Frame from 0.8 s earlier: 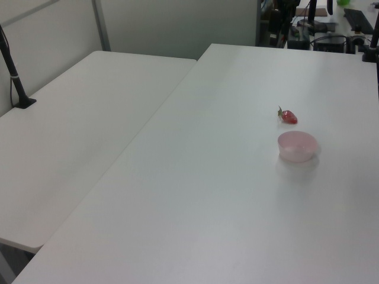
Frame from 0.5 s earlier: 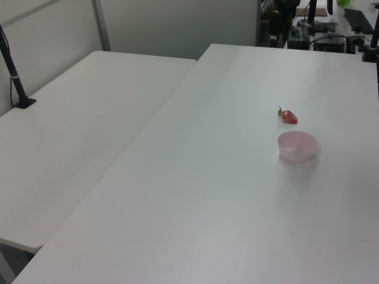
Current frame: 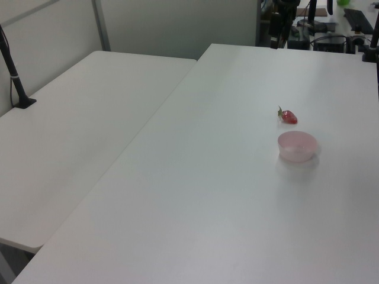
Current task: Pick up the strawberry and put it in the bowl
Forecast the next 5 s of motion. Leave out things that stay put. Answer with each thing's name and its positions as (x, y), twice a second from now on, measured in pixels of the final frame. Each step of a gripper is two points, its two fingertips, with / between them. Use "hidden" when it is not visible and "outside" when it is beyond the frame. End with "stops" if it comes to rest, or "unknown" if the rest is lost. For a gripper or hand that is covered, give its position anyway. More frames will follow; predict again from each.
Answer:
red strawberry: (288, 117) (288, 117) (288, 117) (288, 117) (287, 116) (291, 113) (301, 118) (300, 137) (298, 148) stops
gripper: (285, 38)/(274, 49) (289, 47)/(288, 60) (299, 89)/(293, 103) (298, 109)/(292, 123) (289, 114)/(284, 121) (286, 113)/(283, 119) (302, 114)/(300, 120) (302, 136)/(299, 143) (296, 113)/(285, 129) (302, 46)/(289, 59) (298, 28)/(285, 37)

